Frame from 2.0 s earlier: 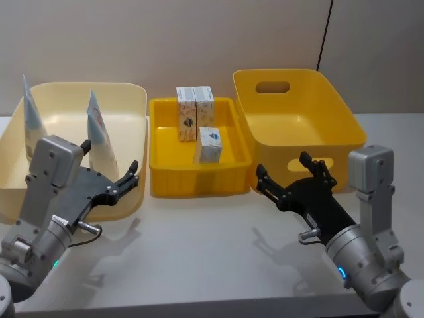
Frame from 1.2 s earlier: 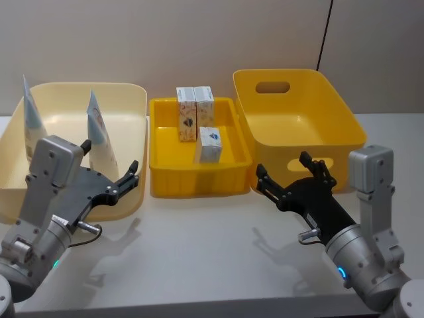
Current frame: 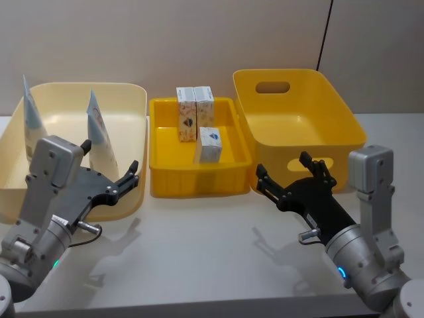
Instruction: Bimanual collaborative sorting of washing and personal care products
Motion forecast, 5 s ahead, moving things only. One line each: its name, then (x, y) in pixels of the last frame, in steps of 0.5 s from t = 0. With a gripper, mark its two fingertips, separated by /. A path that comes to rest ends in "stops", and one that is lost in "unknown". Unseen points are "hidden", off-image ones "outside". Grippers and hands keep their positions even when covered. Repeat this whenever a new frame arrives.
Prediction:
robot's right gripper: (260, 168)/(303, 154) (256, 170)/(298, 156) (242, 171)/(285, 160) (223, 157)/(267, 152) (212, 161)/(256, 156) (208, 159)/(252, 150) (199, 155)/(242, 144) (199, 154)/(241, 145) (195, 151)/(236, 144) (190, 147)/(231, 141) (194, 145)/(223, 141)

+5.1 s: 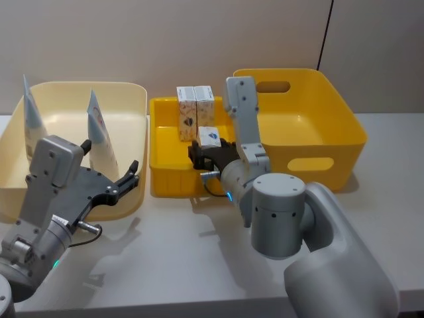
small white carton with blue logo: (207, 150) (206, 150) (206, 149) (207, 119) (210, 69) (234, 25) (278, 11) (290, 31) (278, 57) (271, 92) (282, 152)
robot's right gripper: (196, 144)/(220, 141) (199, 144)/(217, 141) (198, 144)/(216, 141) (193, 126)/(211, 124) (190, 69)/(209, 68) outside outside (283, 18)/(303, 17) (267, 50)/(286, 48) (259, 63)/(281, 60) (249, 68)/(288, 62)

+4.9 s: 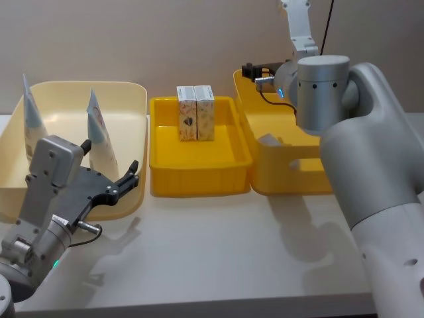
robot's left gripper: (89, 141)/(134, 162) (89, 140)/(134, 162) (87, 122)/(133, 141) (85, 113)/(129, 130) (83, 106)/(127, 124) (86, 106)/(128, 124) (82, 108)/(124, 125) (81, 107)/(122, 124) (81, 107)/(122, 124) (80, 111)/(120, 128) (77, 117)/(117, 133)

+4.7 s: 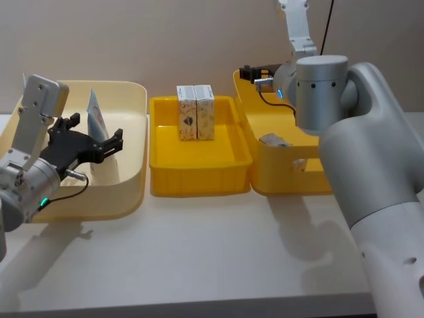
blue and white tube: (101, 142) (101, 142) (100, 141) (98, 141) (96, 140) (96, 140) (96, 140) (96, 140) (96, 140) (95, 128) (98, 94)
robot's left gripper: (78, 115)/(119, 131) (77, 117)/(117, 134) (78, 117)/(118, 134) (80, 118)/(117, 133) (90, 121)/(108, 129) (93, 123)/(104, 128) (93, 123)/(104, 128) (93, 123)/(104, 128) (93, 123)/(104, 128) (92, 117)/(103, 121) (94, 66)/(106, 72)

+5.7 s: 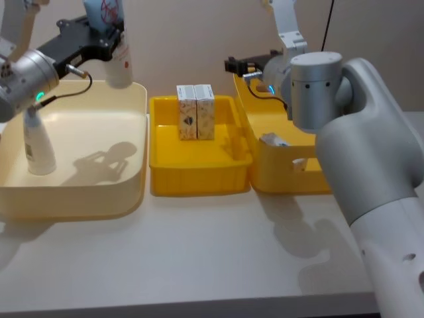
blue and white tube: (111, 34) (116, 28) (123, 26) (134, 22) (140, 27) (140, 32) (142, 33) (143, 36) (144, 38) (144, 38) (143, 34)
robot's left gripper: (108, 14)/(119, 20) (112, 7)/(122, 12) (120, 6)/(130, 10) outside/(144, 3) (140, 2)/(150, 8) (139, 8)/(149, 14) (142, 9)/(152, 15) (144, 14)/(154, 20) (147, 12)/(157, 19) (149, 9)/(159, 15) (148, 8)/(158, 15)
robot's right gripper: (231, 60)/(271, 51) (203, 40)/(243, 26) (187, 47)/(224, 27) (171, 73)/(202, 47) (160, 67)/(191, 41) (156, 62)/(188, 37) (141, 70)/(173, 47) (138, 60)/(172, 37) (123, 69)/(156, 47) (115, 71)/(149, 50) (119, 58)/(152, 41)

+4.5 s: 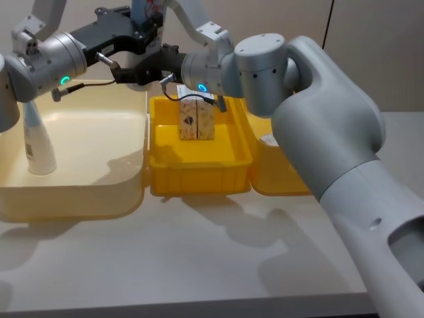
blue and white tube: (144, 38) (143, 34) (144, 33) (144, 32) (144, 32) (145, 31) (145, 31) (149, 30) (184, 25) (231, 15) (266, 14)
robot's left gripper: (149, 9)/(159, 15) (148, 8)/(158, 15) (148, 8)/(158, 15) (148, 9)/(158, 15) (148, 9)/(158, 16) (148, 9)/(158, 16) (143, 5)/(167, 20) (136, 1)/(172, 24) stops
robot's right gripper: (115, 71)/(149, 50) (119, 58)/(152, 41) (124, 52)/(148, 40) (126, 50)/(148, 39) (126, 50)/(148, 39) (126, 50)/(148, 39) (126, 49)/(148, 39) (128, 50)/(150, 39) (166, 47)/(187, 35) (217, 32)/(240, 22) (252, 33)/(275, 25)

